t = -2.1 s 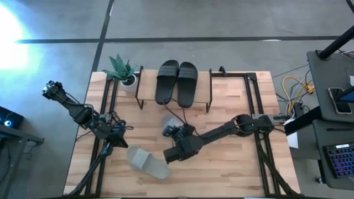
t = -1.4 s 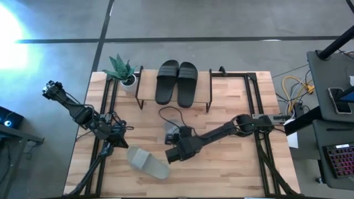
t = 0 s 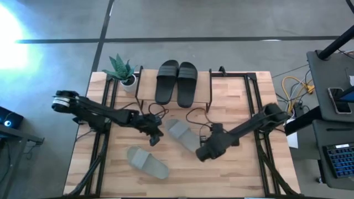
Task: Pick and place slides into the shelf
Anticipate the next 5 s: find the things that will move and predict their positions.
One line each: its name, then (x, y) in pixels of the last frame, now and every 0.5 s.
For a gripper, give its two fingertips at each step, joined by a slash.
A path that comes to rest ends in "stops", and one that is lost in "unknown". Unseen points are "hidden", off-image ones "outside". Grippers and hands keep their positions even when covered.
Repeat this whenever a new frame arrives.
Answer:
robot's left gripper: (164, 134)/(164, 134) (167, 134)/(167, 134) (170, 125)/(170, 125) (173, 123)/(173, 123) (166, 127)/(166, 127) (173, 129)/(173, 129) (164, 127)/(164, 127) (152, 132)/(152, 132) (145, 139)/(145, 139) (131, 154)/(131, 154) (122, 168)/(122, 168)
robot's right gripper: (218, 137)/(218, 137) (214, 138)/(214, 138) (199, 142)/(199, 142) (187, 147)/(187, 147) (195, 148)/(195, 148) (193, 154)/(193, 154) (196, 149)/(196, 149) (192, 137)/(192, 137) (189, 135)/(189, 135) (193, 153)/(193, 153) (189, 155)/(189, 155)

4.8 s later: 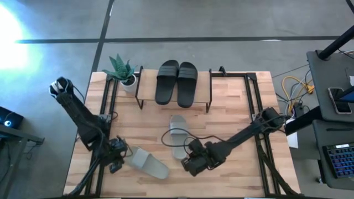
light gray slide sandal: (148, 163) (148, 163) (155, 161) (156, 161) (157, 160) (157, 160) (158, 157) (161, 146) (164, 133) stops
robot's left gripper: (124, 163)/(124, 163) (128, 171)/(128, 171) (142, 155)/(142, 155) (148, 152)/(148, 152) (140, 175)/(140, 175) (147, 191)/(147, 191) (152, 188)/(152, 188) (160, 171)/(160, 171) (168, 159)/(168, 159) (161, 170)/(161, 170) (155, 166)/(155, 166)
robot's right gripper: (190, 155)/(190, 155) (190, 155)/(190, 155) (190, 155)/(190, 155) (191, 154)/(191, 154) (193, 155)/(193, 155) (195, 158)/(195, 158) (196, 159)/(196, 159) (195, 157)/(195, 157) (197, 160)/(197, 160) (186, 165)/(186, 165) (185, 162)/(185, 162)

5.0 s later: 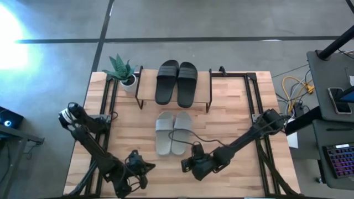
light gray slide sandal: (181, 133) (181, 132) (181, 129) (180, 120) (179, 117) stops
light gray slide sandal: (164, 133) (164, 133) (164, 133) (164, 132) (164, 132) (164, 130) (162, 127) (161, 124) stops
robot's left gripper: (155, 166)/(155, 166) (150, 159)/(150, 159) (150, 159)/(150, 159) (150, 159)/(150, 159) (150, 159)/(150, 159) (163, 164)/(163, 164) (168, 151)/(168, 151) (167, 143)/(167, 143) (147, 142)/(147, 142) (147, 132)/(147, 132) (151, 127)/(151, 127)
robot's right gripper: (185, 162)/(185, 162) (181, 160)/(181, 160) (182, 149)/(182, 149) (188, 135)/(188, 135) (182, 136)/(182, 136) (195, 145)/(195, 145) (198, 150)/(198, 150) (199, 149)/(199, 149) stops

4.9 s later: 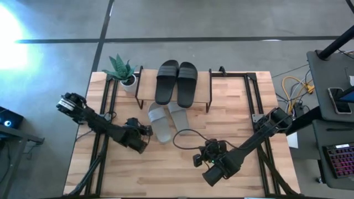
light gray slide sandal: (160, 122) (164, 120) (167, 118) (167, 118) (167, 118) (165, 117) (164, 116) (164, 116) (164, 116) (164, 111) (164, 103)
robot's left gripper: (148, 127)/(148, 127) (155, 120)/(155, 120) (158, 120)/(158, 120) (160, 141)/(160, 141) (158, 147)/(158, 147) (158, 146)/(158, 146) (158, 146)/(158, 146) (158, 146)/(158, 146) (167, 140)/(167, 140) (167, 132)/(167, 132) (166, 120)/(166, 120)
robot's right gripper: (199, 147)/(199, 147) (200, 148)/(200, 148) (201, 148)/(201, 148) (198, 142)/(198, 142) (195, 128)/(195, 128) (190, 126)/(190, 126) (187, 128)/(187, 128) (189, 140)/(189, 140) (195, 144)/(195, 144) (199, 140)/(199, 140) (199, 140)/(199, 140)

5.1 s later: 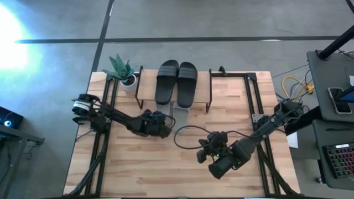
light gray slide sandal: (181, 114) (181, 114) (181, 114) (181, 113) (181, 107) (181, 106) (181, 106) (181, 103) stops
robot's left gripper: (166, 118)/(166, 118) (167, 137)/(167, 137) (149, 160)/(149, 160) (148, 161)/(148, 161) (148, 159)/(148, 159) (151, 153)/(151, 153) (157, 146)/(157, 146) (158, 147)/(158, 147) (157, 147)/(157, 147) (161, 140)/(161, 140) (162, 121)/(162, 121)
robot's right gripper: (199, 140)/(199, 140) (200, 143)/(200, 143) (183, 145)/(183, 145) (177, 139)/(177, 139) (180, 121)/(180, 121) (179, 124)/(179, 124) (187, 133)/(187, 133) (181, 127)/(181, 127) (182, 118)/(182, 118) (192, 136)/(192, 136) (212, 144)/(212, 144)

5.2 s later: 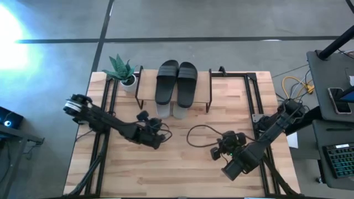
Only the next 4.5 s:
robot's left gripper: (162, 119)/(162, 119) (163, 113)/(163, 113) (163, 112)/(163, 112) (163, 107)/(163, 107) (162, 111)/(162, 111) (159, 133)/(159, 133) (166, 136)/(166, 136) (172, 136)/(172, 136) (161, 125)/(161, 125) (146, 111)/(146, 111)
robot's right gripper: (217, 140)/(217, 140) (220, 138)/(220, 138) (221, 138)/(221, 138) (221, 138)/(221, 138) (217, 139)/(217, 139) (198, 132)/(198, 132) (194, 139)/(194, 139) (204, 141)/(204, 141) (224, 112)/(224, 112) (229, 104)/(229, 104)

